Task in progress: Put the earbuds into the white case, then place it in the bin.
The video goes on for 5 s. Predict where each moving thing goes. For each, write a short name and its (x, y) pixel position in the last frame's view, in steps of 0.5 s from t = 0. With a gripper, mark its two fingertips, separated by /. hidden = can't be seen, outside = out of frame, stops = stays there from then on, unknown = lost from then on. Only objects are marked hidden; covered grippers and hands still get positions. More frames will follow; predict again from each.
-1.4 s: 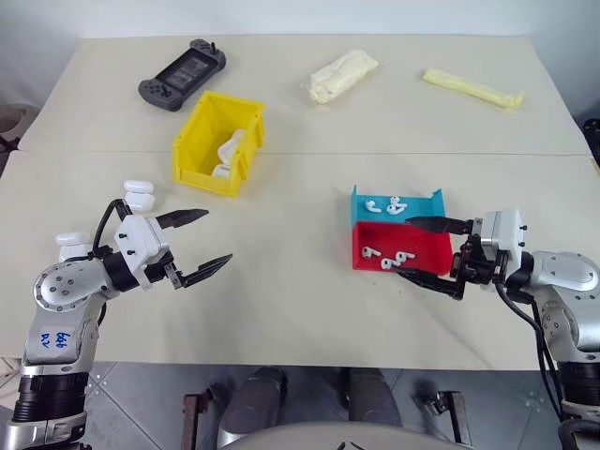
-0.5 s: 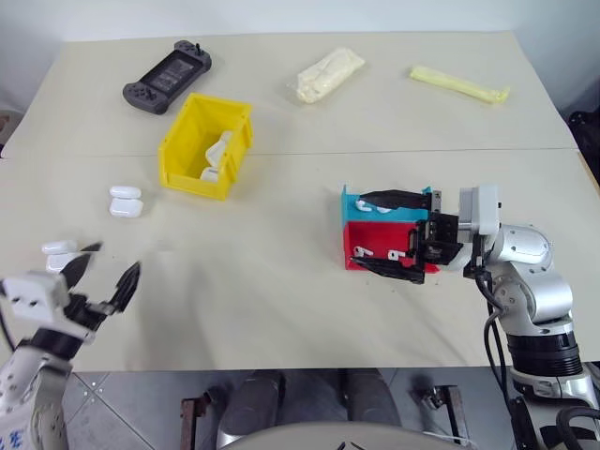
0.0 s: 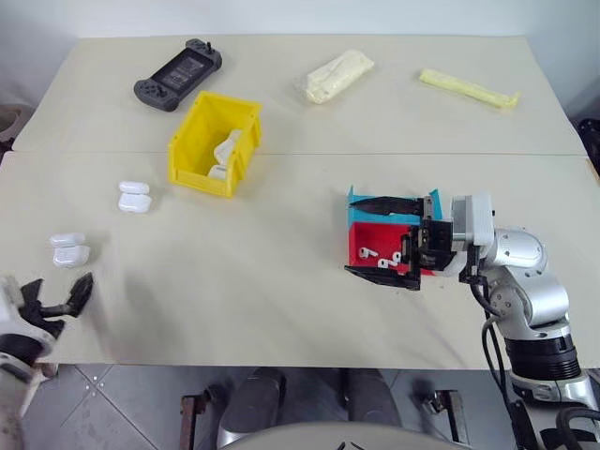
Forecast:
white earbud case: (69, 250) (63, 255) (56, 259) (57, 260) (101, 248) (249, 225) (350, 246) (346, 247) (342, 248) stops
red and teal tray: (397, 233) (393, 231) (388, 230) (386, 229) (387, 229) (395, 230) stops
left black two-finger gripper: (43, 278)/(91, 273) (57, 272)/(90, 270) (71, 265)/(89, 268) (80, 260)/(89, 264) (114, 249)/(127, 258) (248, 213)/(271, 250) (348, 221)/(365, 277) (344, 224)/(360, 277) (340, 227)/(356, 277) stops
right black two-finger gripper: (349, 204)/(344, 267) (349, 206)/(343, 268) (349, 207)/(342, 269) (350, 208)/(341, 269) (356, 207)/(347, 266) (402, 210)/(386, 264) (468, 247)/(444, 292) (436, 244)/(423, 281) (404, 241)/(402, 270) (395, 241)/(396, 269) (392, 242)/(393, 268)

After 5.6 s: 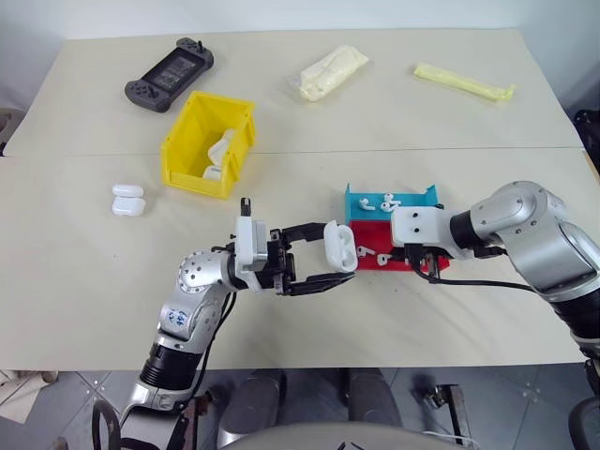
white earbud case: (340, 247) (338, 247) (338, 247) (337, 246) (335, 244) (335, 245) (337, 238) (340, 228) (344, 220) (348, 216) (351, 215)
white earbud: (385, 259) (389, 259) (387, 261) (387, 261) (386, 262) (385, 261) (393, 231) (379, 176) (363, 186) (355, 194) (361, 199)
left black two-finger gripper: (337, 226)/(355, 275) (336, 227)/(353, 274) (336, 227)/(353, 274) (335, 225)/(353, 273) (332, 224)/(352, 271) (332, 224)/(351, 272) (334, 218)/(352, 267) (337, 211)/(354, 254) (341, 205)/(360, 249) (344, 201)/(363, 246) (347, 201)/(366, 246)
right black two-finger gripper: (389, 251)/(390, 259) (396, 249)/(396, 259) (400, 242)/(403, 263) (384, 248)/(388, 270) (378, 250)/(382, 272) (380, 257)/(382, 268) (392, 224)/(387, 239) (378, 167)/(369, 179) (363, 177)/(355, 189) (355, 185)/(346, 197) (361, 189)/(353, 202)

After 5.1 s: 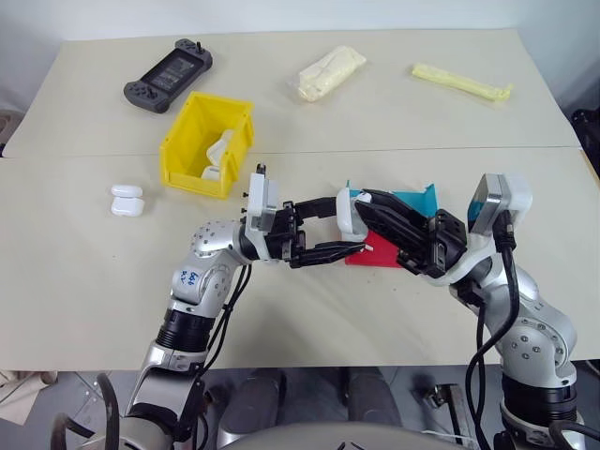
white earbud case: (352, 215) (352, 216) (348, 212) (346, 209) (330, 215) (327, 224) (331, 225) (326, 225) (323, 225) stops
red and teal tray: (394, 226) (393, 226) (394, 226) (396, 227) (396, 227) (393, 226) (397, 227) (390, 214) (390, 211) (389, 214) (388, 220)
white earbud: (362, 200) (363, 201) (358, 196) (353, 195) (336, 204) (332, 214) (336, 216) (329, 215) (326, 215) stops
white earbud: hidden hidden hidden hidden (390, 204) (388, 203) (391, 203) (391, 193) (390, 191) (388, 194) (383, 197)
white earbud: hidden hidden hidden hidden (417, 256) (415, 254) (419, 256) (404, 244) (402, 242) (403, 244) (405, 250)
left black two-finger gripper: (348, 201)/(367, 246) (348, 202)/(366, 246) (345, 197)/(364, 242) (343, 193)/(363, 238) (327, 199)/(346, 244) (323, 208)/(341, 252) (327, 210)/(347, 251) (322, 209)/(343, 250) stops
right black two-finger gripper: (363, 189)/(354, 202) (364, 190)/(355, 203) (378, 183)/(367, 203) (398, 180)/(383, 209) (449, 191)/(427, 230) (467, 193)/(447, 237) (391, 185)/(387, 222) (378, 188)/(378, 209) (375, 190)/(374, 208) (372, 193)/(371, 212) (369, 194)/(369, 211)

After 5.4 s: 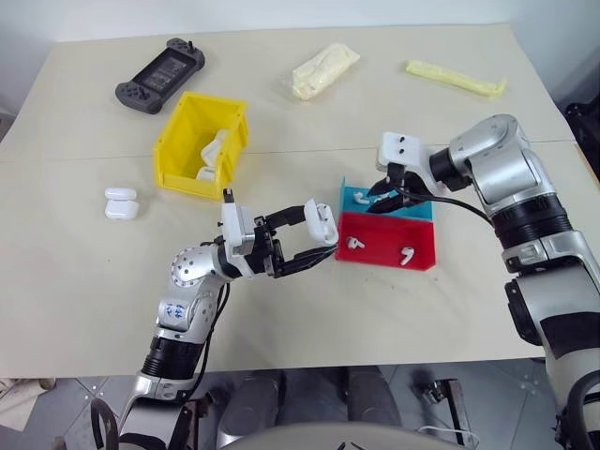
white earbud case: (321, 222) (322, 222) (322, 222) (320, 220) (320, 220) (320, 220) (325, 217) (332, 205) (335, 200) (338, 194) (321, 203)
white earbud: (323, 212) (325, 213) (325, 212) (323, 211) (322, 210) (322, 210) (328, 206) (337, 195) (340, 189) (343, 183) (327, 193)
white earbud: (380, 200) (380, 210) (380, 210) (379, 210) (379, 209) (381, 203) (389, 176) (374, 178) (360, 189) (347, 199) (330, 210)
white earbud: (407, 255) (409, 263) (410, 263) (410, 263) (410, 263) (410, 264) (414, 265) (414, 265) hidden hidden hidden
left black two-finger gripper: (317, 207)/(338, 247) (317, 207)/(339, 246) (317, 206)/(340, 245) (316, 205)/(338, 244) (315, 204)/(337, 244) (316, 204)/(338, 244) (321, 201)/(342, 241) (329, 191)/(350, 230) (331, 187)/(353, 224) (334, 182)/(357, 218) (319, 190)/(336, 227)
right black two-finger gripper: (367, 195)/(367, 211) (374, 203)/(374, 221) (375, 203)/(378, 221) (372, 205)/(375, 221) (369, 206)/(372, 217) (373, 199)/(375, 210) (386, 167)/(384, 179) (376, 161)/(371, 171) (365, 174)/(359, 183) (353, 187)/(347, 195) (381, 187)/(370, 212)

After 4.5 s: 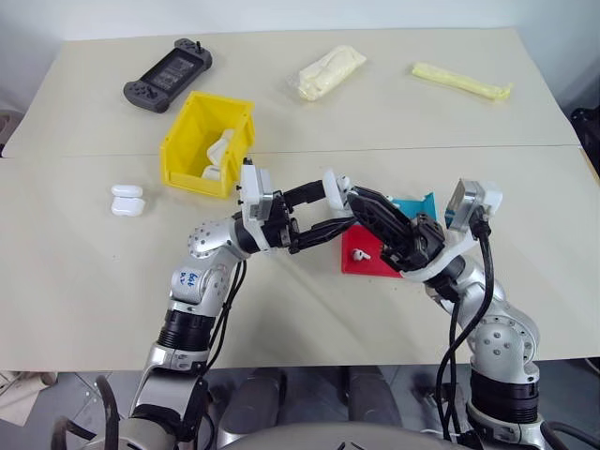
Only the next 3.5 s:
white earbud case: (338, 194) (321, 203) (306, 233) (321, 233) (286, 212) (182, 174) (200, 134) (204, 169)
white earbud: (343, 183) (327, 193) (311, 223) hidden hidden hidden hidden hidden
white earbud: (347, 199) (330, 210) (314, 240) hidden hidden hidden hidden hidden
left black two-finger gripper: (334, 182)/(357, 218) (319, 190)/(336, 227) (303, 217)/(314, 252) (316, 216)/(328, 253) (279, 197)/(298, 231) (167, 172)/(203, 182) (182, 119)/(218, 131) (181, 150)/(217, 179)
right black two-finger gripper: (353, 187)/(347, 195) (381, 187)/(370, 212) (362, 209)/(359, 233) (329, 231)/(328, 237) (392, 237)/(386, 251) (400, 205)/(369, 252) (398, 199)/(367, 247) (402, 206)/(378, 253)

